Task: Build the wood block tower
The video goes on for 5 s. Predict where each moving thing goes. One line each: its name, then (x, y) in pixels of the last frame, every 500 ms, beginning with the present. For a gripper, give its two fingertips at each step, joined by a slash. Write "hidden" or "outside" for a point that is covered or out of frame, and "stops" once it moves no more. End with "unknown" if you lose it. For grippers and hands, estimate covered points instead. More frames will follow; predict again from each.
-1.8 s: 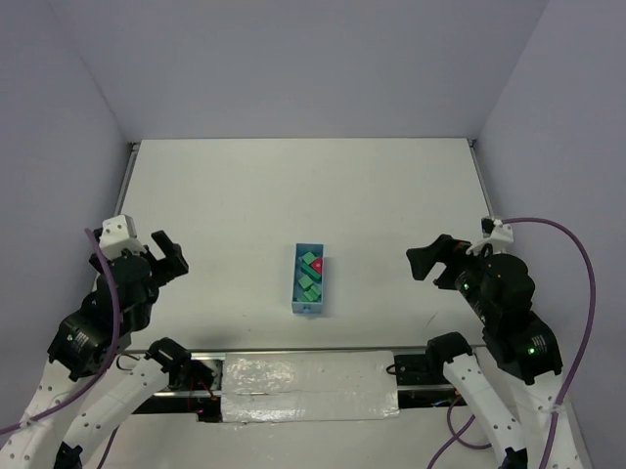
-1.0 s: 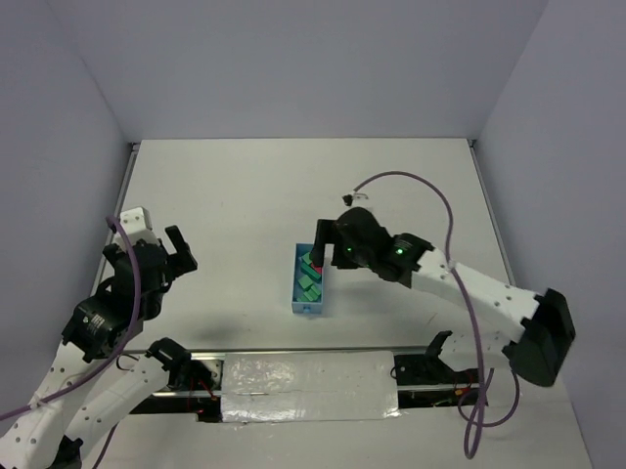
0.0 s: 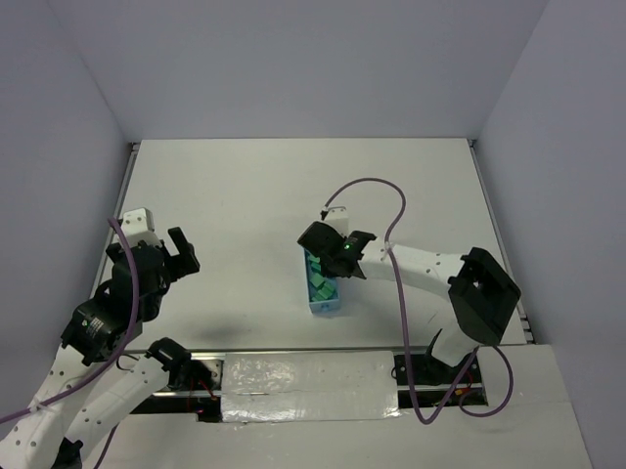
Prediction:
blue plastic bin: (321, 278) (351, 242) (345, 241) (343, 245) (342, 245) (342, 245) (342, 245) (350, 244) (345, 239) (349, 237) (363, 220)
green letter cube: (317, 280) hidden hidden hidden hidden hidden hidden hidden hidden (317, 265) (317, 265)
green letter cube: (315, 258) hidden hidden hidden hidden hidden hidden hidden hidden (294, 229) (294, 229)
dark green flat block: (320, 270) hidden hidden hidden hidden hidden hidden hidden hidden (319, 241) (319, 241)
light green rectangular block: (325, 291) (349, 258) hidden hidden hidden hidden hidden hidden hidden (293, 260) (293, 260)
robot's left gripper: (152, 254)/(191, 244) (153, 254)/(191, 245) (154, 253)/(193, 244) (160, 251)/(198, 243) (166, 251)/(204, 245) (170, 251)/(208, 246) stops
robot's right gripper: (335, 265)/(335, 265) (355, 229)/(355, 229) (341, 230)/(345, 226) (312, 235)/(338, 218) (320, 221)/(351, 214) (323, 228)/(354, 223) (327, 236)/(356, 231) (332, 237)/(356, 233) (336, 229)/(361, 221) (324, 231)/(347, 223) (360, 208)/(380, 214)

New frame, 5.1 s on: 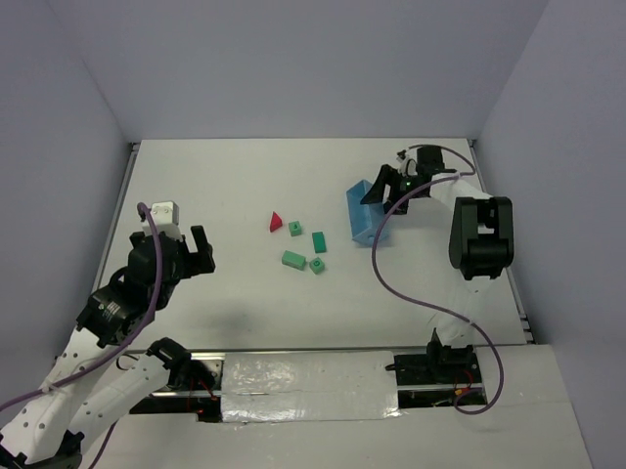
blue plastic bin: (368, 212) (388, 203) (388, 203) (388, 203) (414, 183) (425, 176) stops
robot's right gripper: (362, 203)/(377, 212) (384, 184)/(406, 196) (361, 185)/(387, 187) (373, 207)/(382, 207) (410, 183)/(410, 183) (413, 178)/(425, 177) (383, 153)/(417, 154) (292, 246)/(325, 246) (298, 260)/(323, 256) (307, 263)/(324, 258) (318, 264)/(329, 261)

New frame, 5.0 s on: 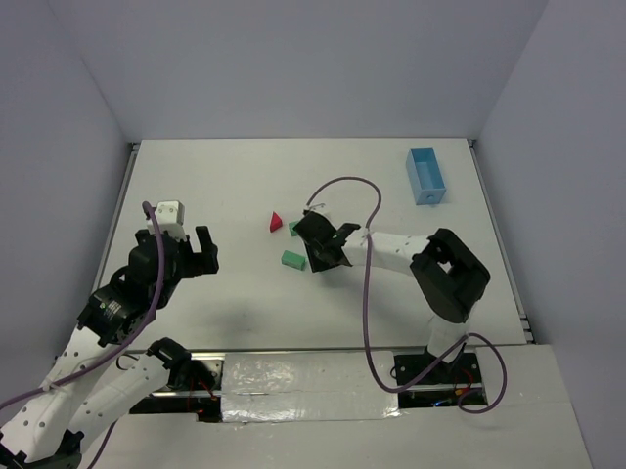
green letter cube: (294, 229) (294, 229) (294, 229) (294, 229) (294, 229) (294, 229) (295, 229) (331, 215) (363, 232) stops
robot's right gripper: (318, 264)/(329, 261) (342, 235)/(353, 234) (336, 236)/(357, 234) (293, 213)/(324, 210) (289, 228)/(307, 224) (288, 226)/(301, 223) (290, 228)/(300, 226) (326, 212)/(337, 211) (359, 228)/(369, 227) stops

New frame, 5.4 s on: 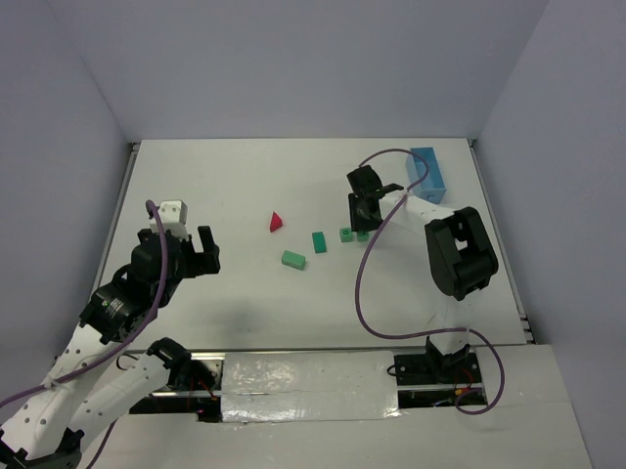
robot's right gripper: (358, 229)/(369, 229) (356, 224)/(367, 224) (354, 225)/(368, 224) (354, 221)/(367, 220) (354, 224)/(366, 223) (355, 225)/(365, 225) (357, 228)/(366, 227) (355, 229)/(369, 228) (346, 220)/(377, 218) (341, 227)/(371, 224) (340, 231)/(370, 228)

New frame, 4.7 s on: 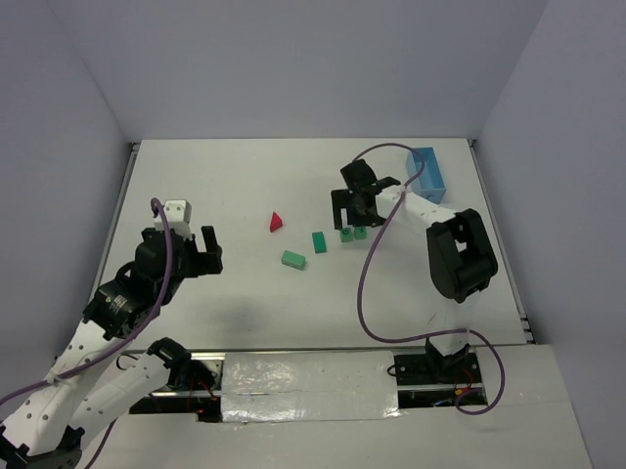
robot's right gripper: (341, 228)/(371, 225) (340, 234)/(369, 231) (338, 230)/(367, 227) (339, 230)/(366, 227) (340, 231)/(366, 227) (341, 231)/(365, 228) (343, 231)/(364, 229) (343, 231)/(364, 229) (341, 234)/(367, 231) (318, 226)/(350, 219) (303, 234)/(326, 230)

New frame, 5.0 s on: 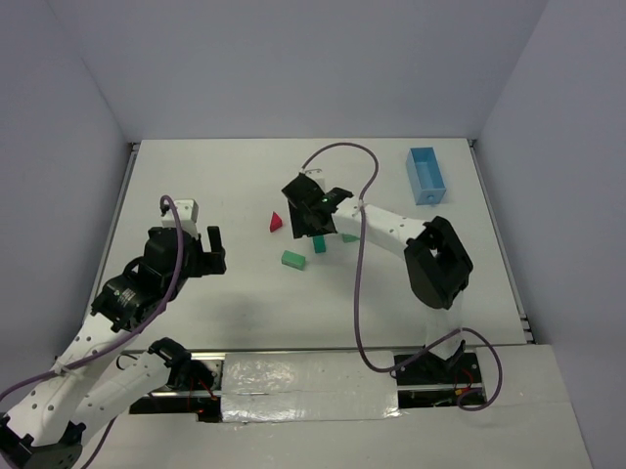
dark green flat block: (319, 241) (319, 241) (320, 244) (299, 259) (288, 272) (284, 284) (282, 291) (280, 289) (272, 267) (261, 254) hidden
robot's left gripper: (186, 250)/(223, 250) (186, 250)/(223, 250) (187, 250)/(224, 250) (251, 263)/(271, 264) (273, 280)/(281, 276) (276, 282)/(285, 278) (279, 285)/(285, 283) (280, 284)/(282, 283) (264, 261)/(268, 260) (251, 248)/(253, 246) (249, 250)/(251, 247)
robot's right gripper: (302, 232)/(325, 229) (310, 243)/(329, 238) (314, 246)/(323, 242) (293, 264)/(298, 252) (289, 283)/(293, 269) (287, 292)/(289, 278) (290, 299)/(292, 285) (289, 297)/(290, 283) (278, 291)/(294, 254) (264, 262)/(296, 249) (248, 256)/(277, 244)

